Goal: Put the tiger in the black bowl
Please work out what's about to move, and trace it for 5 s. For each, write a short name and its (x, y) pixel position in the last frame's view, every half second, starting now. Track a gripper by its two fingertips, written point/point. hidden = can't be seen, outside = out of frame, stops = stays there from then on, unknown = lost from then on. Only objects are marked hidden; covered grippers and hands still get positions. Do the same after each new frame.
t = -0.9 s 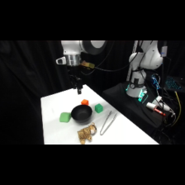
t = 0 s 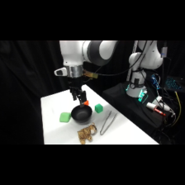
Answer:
plush tiger toy: (86, 133) (86, 133) (86, 133) (87, 133) (86, 133) (85, 131) (83, 128) (78, 117) (77, 110) (80, 111) (82, 114)
black robot gripper: (82, 106)/(75, 100) (86, 120)/(77, 113) (91, 130)/(83, 122) (93, 135)/(86, 128) (92, 136)/(87, 129) (90, 133)/(86, 128) (88, 130)/(85, 127) (81, 118)/(79, 116) (79, 110)/(77, 108) (82, 109)/(79, 106) (83, 107)/(79, 102)

